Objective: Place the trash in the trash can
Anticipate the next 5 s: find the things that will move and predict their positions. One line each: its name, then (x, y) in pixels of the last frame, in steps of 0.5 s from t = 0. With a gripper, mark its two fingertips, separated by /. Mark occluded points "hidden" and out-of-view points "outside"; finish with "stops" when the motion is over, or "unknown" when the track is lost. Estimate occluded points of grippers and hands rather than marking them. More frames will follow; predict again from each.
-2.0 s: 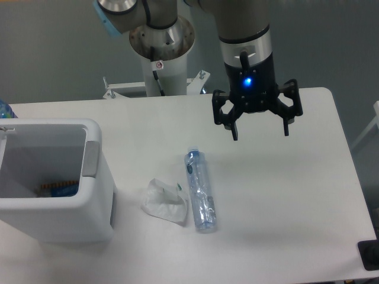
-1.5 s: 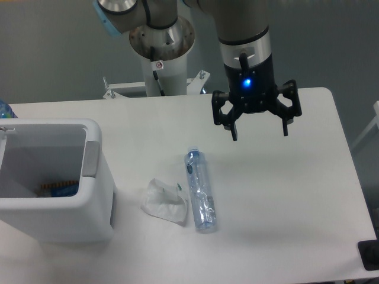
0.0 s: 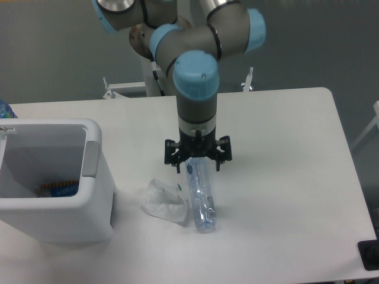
crumpled white wrapper: (165, 202) (165, 202) (165, 202) (165, 202) (165, 202) (163, 205) (159, 208) (159, 213) (161, 223) (154, 230) (122, 220)
gripper: (215, 169)/(179, 171) (199, 177)/(166, 178) (190, 182)/(157, 185) (183, 185)/(151, 189) (174, 186)/(151, 189) (172, 187)/(161, 188) (171, 188)/(163, 189) (170, 188)/(165, 188) (170, 192)/(169, 192) (183, 205)/(181, 205) (145, 190)/(143, 190)

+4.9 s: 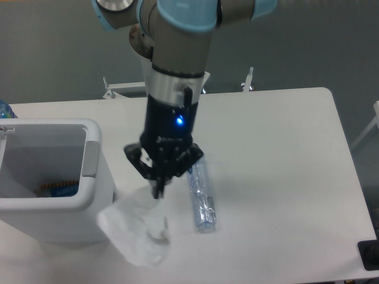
crumpled white wrapper: (136, 228) (75, 193) (33, 170) (51, 182) (59, 187) stops
gripper: (158, 195)/(156, 196) (103, 163)/(101, 163) (66, 146)/(63, 146) (63, 148)/(33, 137) (80, 149)/(29, 129) (159, 152)/(110, 141) (218, 162)/(173, 162) (237, 182)/(196, 184) (234, 204)/(198, 205) (236, 215)/(202, 217) (225, 214)/(193, 216)

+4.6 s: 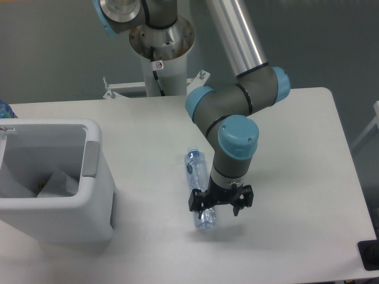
clear plastic bottle: (200, 191) (200, 191) (200, 191) (200, 191) (202, 190) (203, 189) (207, 190) (211, 192) (214, 194) (176, 175) (117, 168)
gripper: (235, 215)/(202, 217) (225, 215)/(192, 217) (225, 216)/(193, 218) (221, 218)/(195, 220) (220, 218)/(200, 219) (221, 218)/(201, 219) (225, 219)/(204, 220) (241, 243)/(213, 247) (244, 220)/(212, 223) (202, 198)/(167, 197) (148, 189)/(111, 186)

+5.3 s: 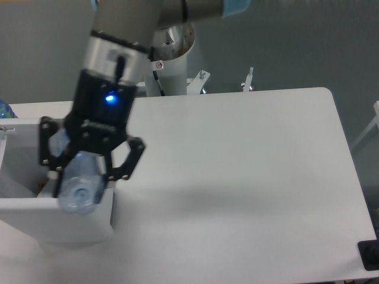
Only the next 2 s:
clear plastic bottle: (75, 172) (47, 177) (41, 183) (53, 187) (53, 187)
gripper: (96, 201)/(57, 195) (42, 215)/(2, 207) (49, 217)/outside (131, 208)/(71, 201) (236, 183)/(182, 188)

